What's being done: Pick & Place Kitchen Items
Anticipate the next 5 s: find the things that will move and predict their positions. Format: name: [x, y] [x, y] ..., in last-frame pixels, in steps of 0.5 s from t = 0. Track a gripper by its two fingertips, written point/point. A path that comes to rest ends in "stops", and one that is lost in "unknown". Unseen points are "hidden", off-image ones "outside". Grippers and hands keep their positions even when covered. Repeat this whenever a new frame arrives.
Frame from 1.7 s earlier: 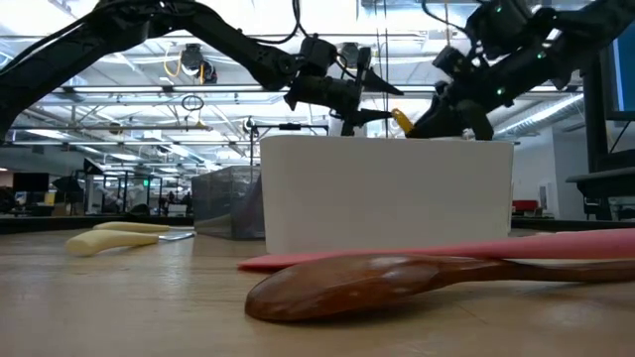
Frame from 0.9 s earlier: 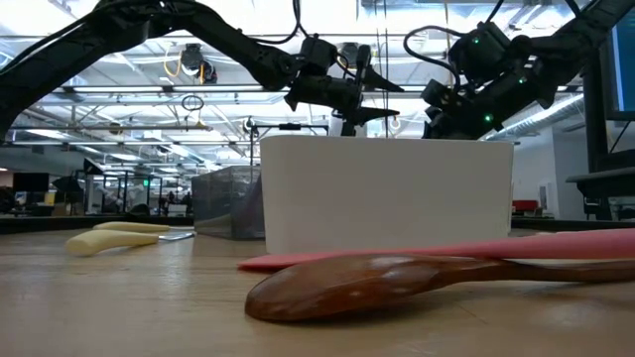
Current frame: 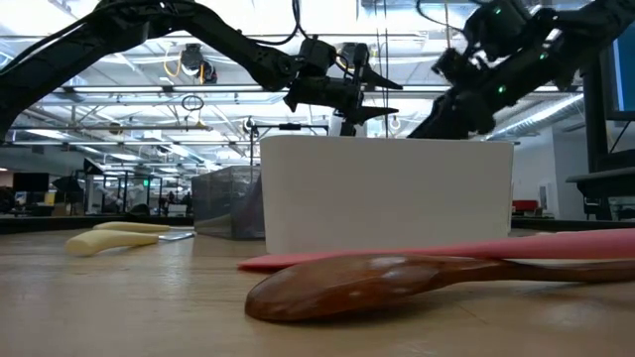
robot's left gripper: [399, 107]/[403, 86] [394, 121]/[400, 100] [370, 133]/[376, 114] [277, 153]/[289, 147] [213, 137]/[228, 136] [157, 156]/[178, 153] [139, 169]/[164, 166] [134, 170]/[158, 168] [116, 177]/[143, 178] [110, 195]/[138, 200] [118, 205]/[146, 210]
robot's right gripper: [409, 141]/[408, 139] [446, 121]/[446, 125] [461, 93]/[461, 94] [463, 90]/[463, 90] stops

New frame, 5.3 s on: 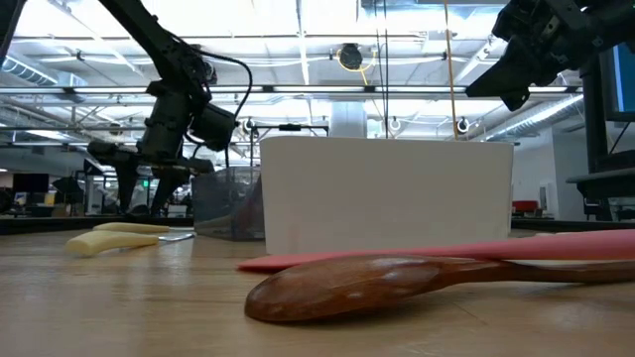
cream-handled knife: [142, 228] [140, 228] [140, 228] [143, 228] [144, 228] [148, 228] [152, 229] [182, 183] [212, 137] [243, 98] [275, 62]
robot's left gripper: [116, 207]/[143, 213] [113, 217]/[140, 225] [116, 219]/[143, 227] [130, 225]/[155, 231] [131, 234]/[156, 240] [139, 236]/[148, 238] [144, 232]/[148, 233] [152, 193]/[156, 193] [182, 145]/[186, 143] [264, 80]/[266, 77] [290, 53]/[292, 49]
robot's right gripper: [467, 90]/[467, 90] [467, 90]/[467, 90] [467, 90]/[467, 90] [469, 87]/[469, 87] [469, 87]/[469, 87] [469, 87]/[469, 87] [469, 87]/[469, 87] [469, 86]/[469, 86] [468, 84]/[468, 84] [459, 66]/[459, 66] [439, 30]/[439, 30]

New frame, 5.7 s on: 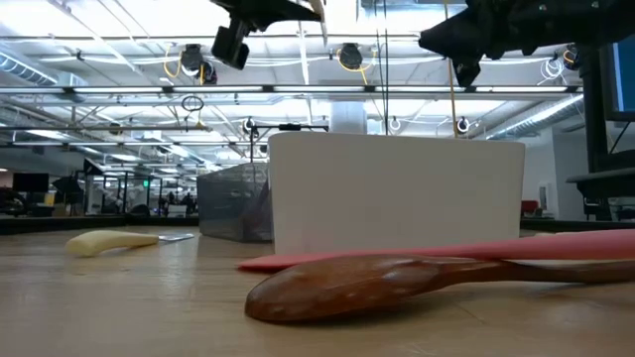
cream-handled knife: [319, 12] hidden [281, 41] [284, 95] [275, 101] [318, 82] [337, 81] [335, 79] [325, 102] [329, 118] [330, 128]
robot's left gripper: [321, 12]/[324, 6] outside [277, 37]/[278, 32] [277, 101]/[277, 98] [251, 110]/[251, 108] [299, 87]/[300, 83] [342, 83]/[345, 76] [330, 85]/[333, 77] [318, 102]/[321, 95] [318, 116]/[322, 109] [312, 136]/[320, 124]
robot's right gripper: [421, 35]/[419, 40] [418, 32]/[417, 38] [415, 42]/[414, 47] [431, 27]/[432, 31] [448, 5]/[448, 10] [446, 12]/[446, 17] stops

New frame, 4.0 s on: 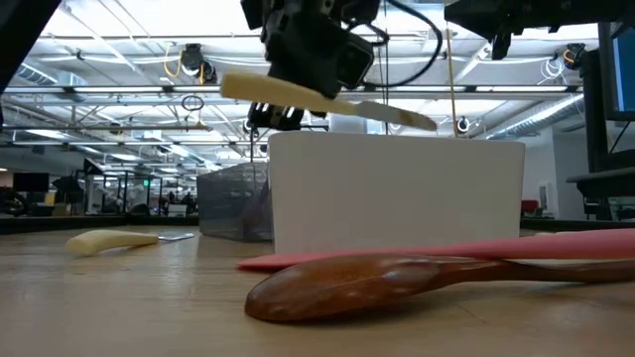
cream-handled knife: [325, 102] [329, 118] [330, 128] [331, 129] [342, 146] [349, 159] stops
robot's left gripper: [318, 102]/[321, 95] [318, 116]/[322, 109] [312, 136]/[320, 124] [318, 133]/[326, 121] [311, 145]/[335, 108] [311, 108]/[335, 66] [241, 85]/[268, 66] [152, 114]/[180, 114] [104, 171]/[138, 172] [96, 223]/[135, 218] [87, 256]/[129, 248]

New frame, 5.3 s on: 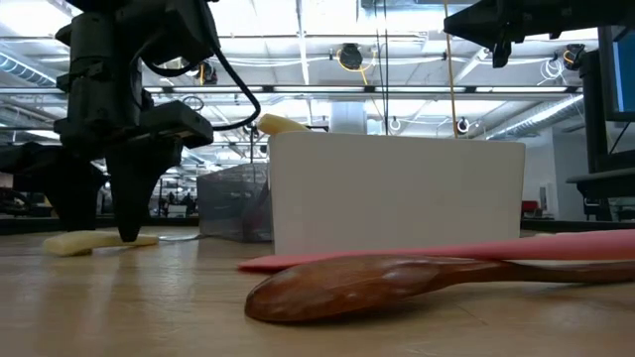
cream-handled knife: [118, 240] [118, 240] [119, 240] [139, 169] [159, 97] [189, 51] [235, 43] [282, 35] [313, 30] [318, 37] [329, 74]
robot's left gripper: [70, 262]/[114, 254] [49, 264]/[83, 257] [61, 264]/[74, 262] [15, 224]/[35, 221] [78, 126]/[95, 119] [181, 8]/outside outside outside outside outside [235, 36]/[243, 18]
robot's right gripper: [445, 24]/[445, 28] [445, 24]/[445, 28] [445, 24]/[445, 28] [445, 24]/[445, 28] [445, 24]/[445, 28] [445, 24]/[445, 28] [445, 24]/[445, 28] [444, 27]/[444, 32] [440, 37]/[440, 42] [438, 42]/[438, 47] [435, 49]/[435, 54]

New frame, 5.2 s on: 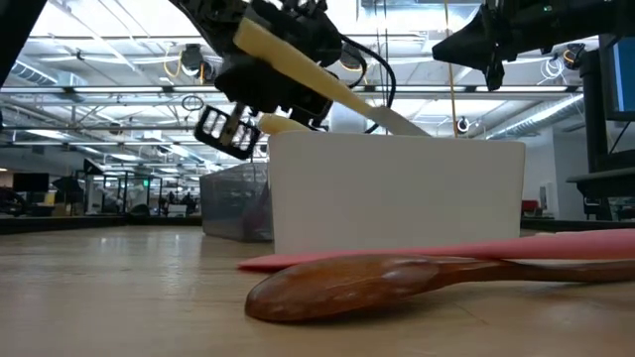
cream-handled knife: [337, 90] [356, 136] [371, 173] stops
robot's left gripper: [254, 49]/[262, 32] [271, 92]/[289, 53] [287, 73]/[304, 22] [266, 88]/[275, 59] [245, 91]/[257, 67] [235, 94]/[249, 71] [248, 73]/[258, 48] [229, 55]/[230, 23] [166, 57]/[157, 22] [159, 65]/[150, 31] [159, 65]/[150, 31]
robot's right gripper: [434, 51]/[434, 56] [434, 51]/[434, 55] [434, 50]/[434, 55] [437, 35]/[436, 41] [448, 23]/[445, 28] [474, 40]/[467, 45] [532, 95]/[522, 97] [562, 145]/[550, 146] [559, 184]/[546, 183] [584, 210]/[543, 207] [579, 243]/[533, 236]

